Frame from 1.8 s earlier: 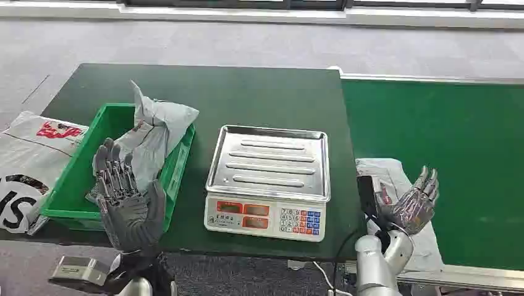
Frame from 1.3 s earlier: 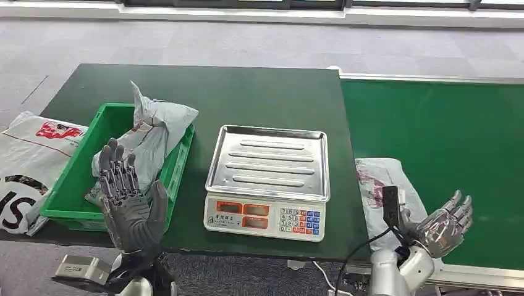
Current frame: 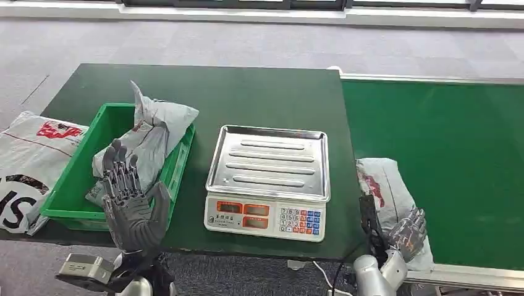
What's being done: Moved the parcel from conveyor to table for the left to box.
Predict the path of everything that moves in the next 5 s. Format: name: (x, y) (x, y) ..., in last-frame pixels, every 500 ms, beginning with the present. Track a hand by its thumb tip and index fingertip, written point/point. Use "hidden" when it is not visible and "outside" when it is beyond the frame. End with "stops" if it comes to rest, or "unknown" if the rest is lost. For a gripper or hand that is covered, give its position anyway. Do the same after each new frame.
grey plastic parcel with red print: (392, 213) (389, 213) (389, 212) (433, 186) (476, 163) (481, 160) (397, 112) (319, 111) (252, 133) (237, 151) (235, 159)
left robot hand: (161, 184)/(123, 148) (160, 184)/(122, 148) (158, 184)/(121, 148) (155, 183)/(117, 148) (153, 183)/(114, 149) (152, 183)/(113, 149) (159, 184)/(122, 149) (169, 184)/(135, 150) (179, 185)/(146, 150) (183, 186)/(151, 151) (184, 186)/(153, 151)
right robot hand: (377, 218)/(414, 207) (376, 212)/(400, 213) (381, 215)/(399, 216) (431, 209)/(451, 207) (482, 199)/(506, 204) (492, 197)/(515, 204) (404, 145)/(423, 142) (332, 135)/(347, 126) (275, 145)/(285, 132) (261, 160)/(269, 146) (259, 163)/(265, 135)

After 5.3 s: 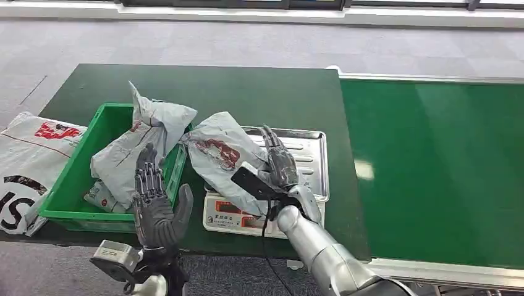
left robot hand: (185, 186)/(154, 151) (181, 184)/(146, 149) (177, 178)/(133, 145) (225, 148)/(201, 111) (246, 126)/(232, 89) (255, 143)/(246, 112) (255, 161)/(246, 131) (261, 172)/(264, 142) (263, 175)/(269, 149) (261, 177)/(264, 164) (258, 177)/(260, 164)
right robot hand: (257, 165)/(264, 128) (267, 154)/(285, 115) (281, 136)/(335, 101) (284, 122)/(354, 83) (279, 120)/(354, 79) (278, 121)/(352, 78) (280, 122)/(353, 78) (283, 123)/(354, 78) stops

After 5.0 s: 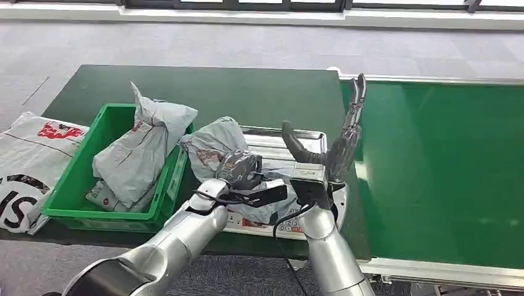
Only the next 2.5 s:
grey plastic parcel with red print: (239, 168) (208, 146) (185, 125) (167, 112) (114, 124) (110, 137)
left robot hand: (258, 177)/(260, 164) (226, 147)/(222, 131) (195, 122)/(186, 105) (166, 106)/(156, 89) (98, 114)/(79, 100) (93, 133)/(74, 117)
right robot hand: (287, 123)/(355, 80) (288, 123)/(356, 81) (291, 122)/(359, 82) (293, 121)/(363, 83) (298, 125)/(370, 87) (303, 127)/(376, 85)

